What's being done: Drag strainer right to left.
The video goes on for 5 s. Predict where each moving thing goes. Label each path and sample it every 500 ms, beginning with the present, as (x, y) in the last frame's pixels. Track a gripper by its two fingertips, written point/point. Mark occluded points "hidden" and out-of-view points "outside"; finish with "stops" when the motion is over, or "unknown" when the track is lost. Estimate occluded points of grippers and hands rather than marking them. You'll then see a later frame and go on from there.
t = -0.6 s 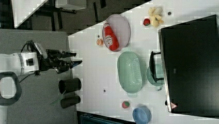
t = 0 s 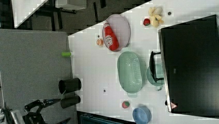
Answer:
green oval strainer: (130, 72) (130, 72) (130, 72) (130, 72) (127, 73) (124, 73) (119, 73) (114, 72) (107, 72) (100, 73) (96, 73)
black robot gripper: (61, 100)/(71, 118) (82, 87)/(90, 104) (104, 75)/(109, 90) (123, 64)/(126, 79) (123, 67)/(126, 82) (121, 68)/(124, 83) (118, 68)/(120, 81) (114, 67)/(115, 80) (106, 67)/(108, 80) (99, 67)/(101, 80) (96, 68)/(97, 80)

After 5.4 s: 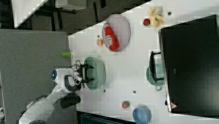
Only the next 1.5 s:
black robot gripper: (94, 68)/(95, 79) (93, 69)/(94, 80) (89, 70)/(90, 81) (76, 65)/(78, 77)

